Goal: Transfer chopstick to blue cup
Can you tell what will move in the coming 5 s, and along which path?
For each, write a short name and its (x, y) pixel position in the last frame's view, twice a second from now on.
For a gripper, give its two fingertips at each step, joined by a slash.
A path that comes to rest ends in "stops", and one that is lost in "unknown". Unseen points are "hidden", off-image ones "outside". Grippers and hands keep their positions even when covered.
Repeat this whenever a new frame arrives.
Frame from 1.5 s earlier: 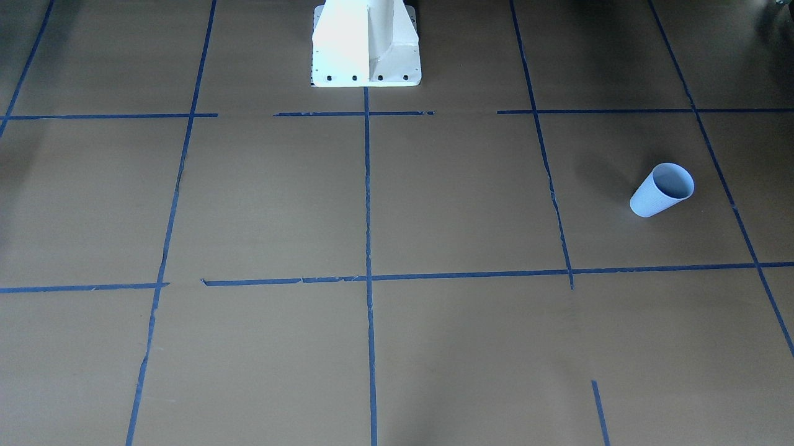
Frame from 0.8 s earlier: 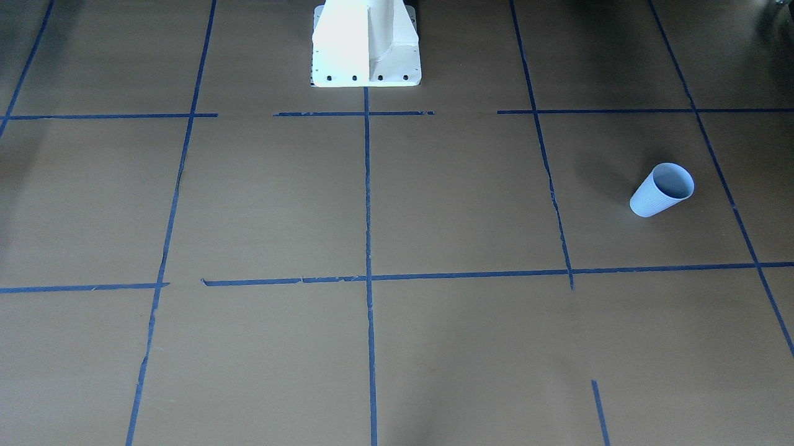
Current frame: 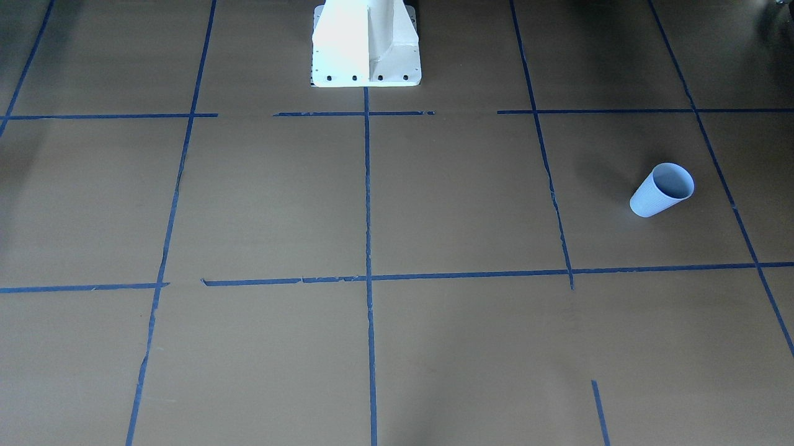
blue cup: (661, 190) (661, 190) (661, 190) (661, 190) (661, 190) (661, 190) (623, 181) (541, 164) (459, 147) (387, 171) (360, 191)
robot's left gripper: outside outside outside/(765, 156) (736, 168)/(699, 170) (713, 176)/(676, 180) (694, 180)/(660, 184) (671, 183)/(665, 184) (622, 162)/(620, 162) (493, 133)/(491, 134) (392, 169)/(390, 170) (377, 188)/(375, 188)

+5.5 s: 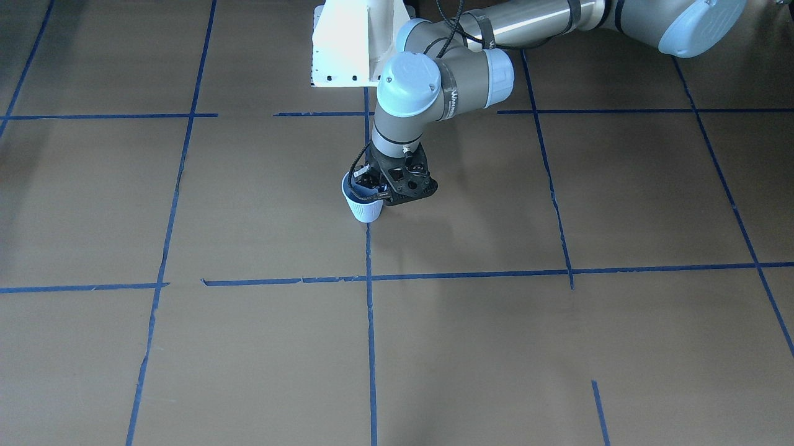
robot's left gripper: (384, 189)/(382, 189) (396, 183)/(373, 188) (412, 164)/(370, 171) (470, 132)/(426, 139) (560, 116)/(510, 122) (573, 112)/(523, 119) (573, 112)/(523, 119) (573, 112)/(522, 119) (571, 110)/(521, 116) (568, 106)/(518, 112) (568, 104)/(518, 109)

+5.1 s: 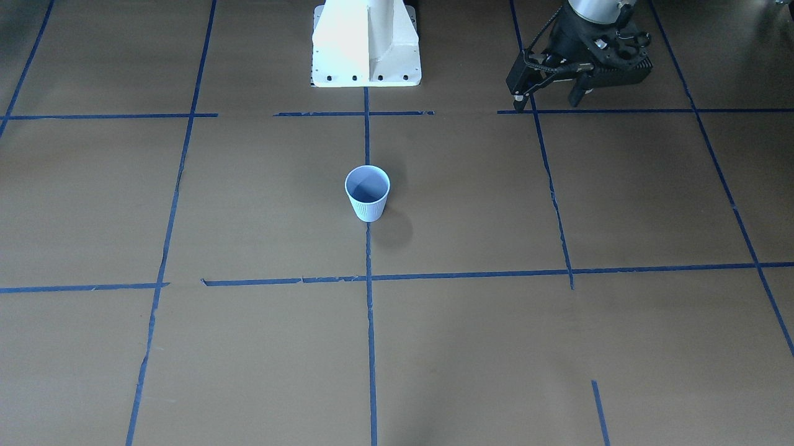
robot's left gripper: (568, 103)/(517, 108) (567, 102)/(517, 107) (569, 98)/(519, 102) (571, 93)/(521, 97) (569, 89)/(519, 93) (568, 89)/(518, 93) (568, 89)/(518, 92) (568, 88)/(518, 91) (568, 87)/(518, 90) stops

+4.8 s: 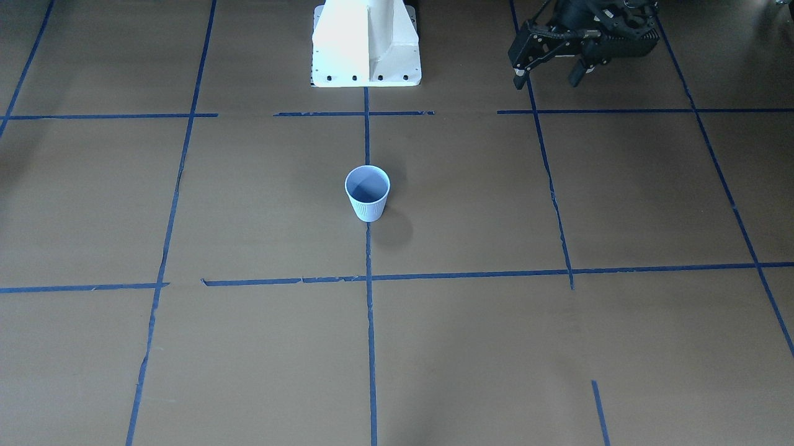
pink chopstick: hidden hidden hidden hidden (109, 178) (244, 160) (355, 147) (358, 151) (360, 156) stops
robot's left gripper: (568, 84)/(517, 87) (569, 82)/(518, 84) (578, 85)/(528, 87) (620, 98)/(568, 100) (696, 128)/(638, 130) (787, 153)/(727, 150) outside/(754, 149) outside/(754, 149) outside/(755, 149) outside/(756, 149) outside
robot's right gripper: outside outside outside outside (150, 111)/(144, 111) (283, 96)/(277, 95) (362, 107)/(358, 106) (372, 111)/(367, 110) (363, 117)/(357, 116) (367, 123)/(335, 118) (267, 139)/(212, 138)

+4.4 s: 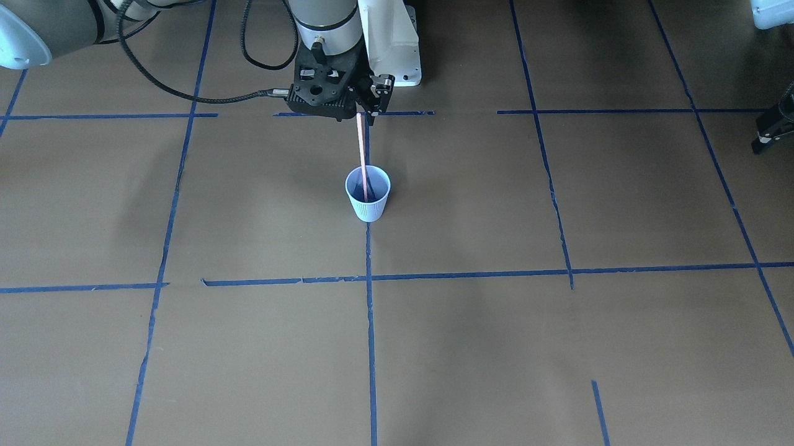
robot's left gripper: outside/(755, 149) outside/(784, 146) outside outside outside outside outside outside outside outside outside
robot's right gripper: (369, 121)/(340, 118) (291, 135)/(236, 133) (83, 161)/(22, 166) outside outside outside stops

